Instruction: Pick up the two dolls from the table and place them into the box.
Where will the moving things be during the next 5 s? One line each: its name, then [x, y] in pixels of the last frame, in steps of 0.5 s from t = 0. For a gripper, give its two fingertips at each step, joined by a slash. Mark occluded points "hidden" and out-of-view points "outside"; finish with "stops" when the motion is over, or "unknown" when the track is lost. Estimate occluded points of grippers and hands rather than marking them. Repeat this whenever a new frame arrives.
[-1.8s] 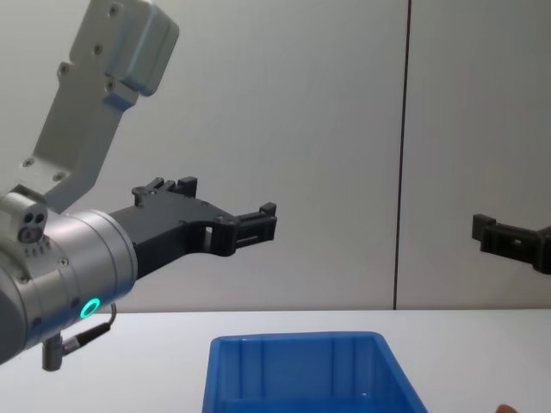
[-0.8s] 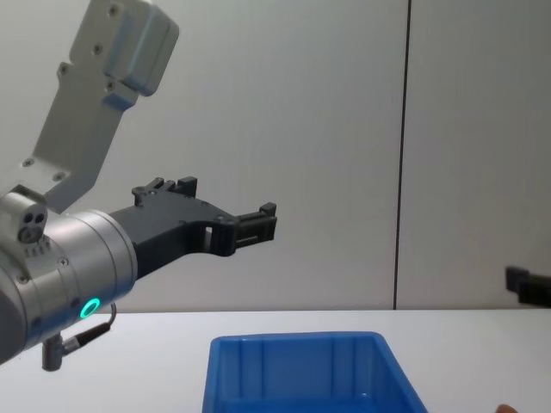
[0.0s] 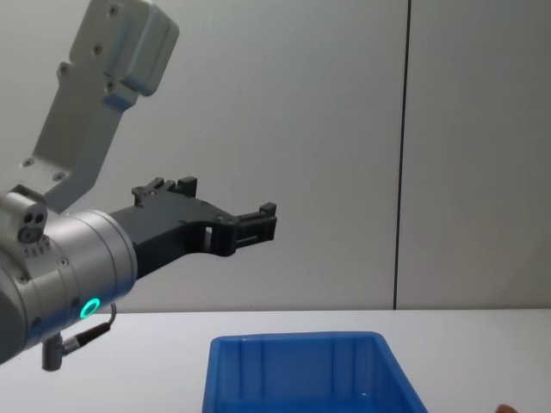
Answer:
pink toy pig: hidden hidden hidden hidden [536, 320] [493, 292] [418, 308] [341, 365] [279, 411] stops
robot's right gripper: outside outside outside outside outside [487, 315]/[509, 303] [397, 298]/[416, 285] [323, 321]/[365, 293] [362, 319]/[414, 287] [442, 350]/[495, 316] [483, 388]/[536, 352]

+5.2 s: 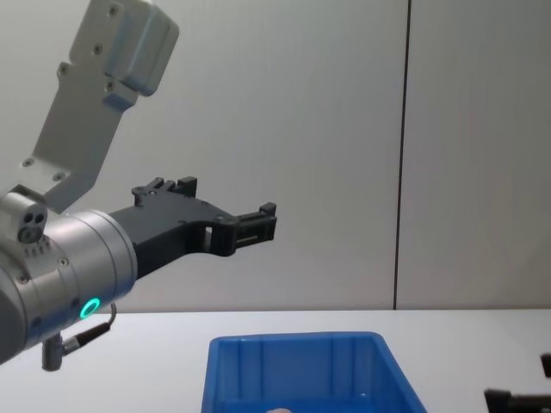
pink toy pig: [279, 411] [279, 411] [279, 411] [279, 411] [279, 411] [279, 411] [260, 411] [245, 410] stops
brown toy lion: hidden [506, 410] [506, 410] [506, 408] [483, 370] [428, 302] hidden hidden hidden hidden hidden
robot's left gripper: [191, 185]/[265, 211] [191, 185]/[265, 211] [191, 185]/[265, 211] [191, 185]/[265, 211] [191, 185]/[265, 211] [191, 185]/[265, 211] [191, 185]/[265, 211] [191, 185]/[265, 211] [191, 185]/[265, 211] [182, 188]/[256, 215] [111, 231]/[188, 258]
robot's right gripper: [492, 410]/[545, 373] outside outside outside [493, 411]/[517, 396] [424, 318]/[447, 302] [337, 306]/[372, 281] [342, 318]/[392, 281] [415, 318]/[463, 284] [455, 315]/[503, 281] [467, 313]/[514, 280]

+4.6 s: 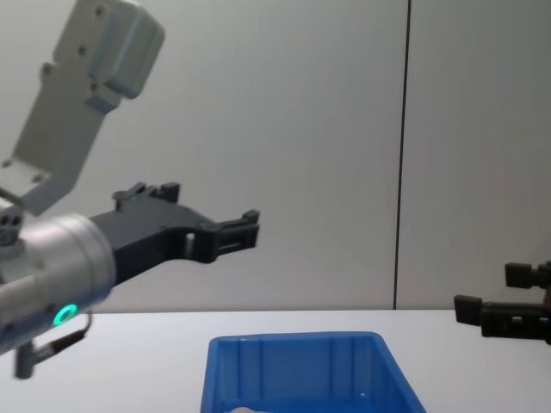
blue ball: hidden hidden hidden hidden hidden hidden hidden [135, 410] [182, 317] [260, 355] [328, 392]
robot's left gripper: [173, 191]/[247, 218] [97, 247]/[175, 274] [68, 320]/[144, 350] [73, 373]/[142, 406] outside outside outside outside [177, 312]/[201, 329] [256, 270]/[290, 291] [273, 247]/[336, 282]
robot's right gripper: [459, 314]/[506, 281] [469, 313]/[516, 280] stops

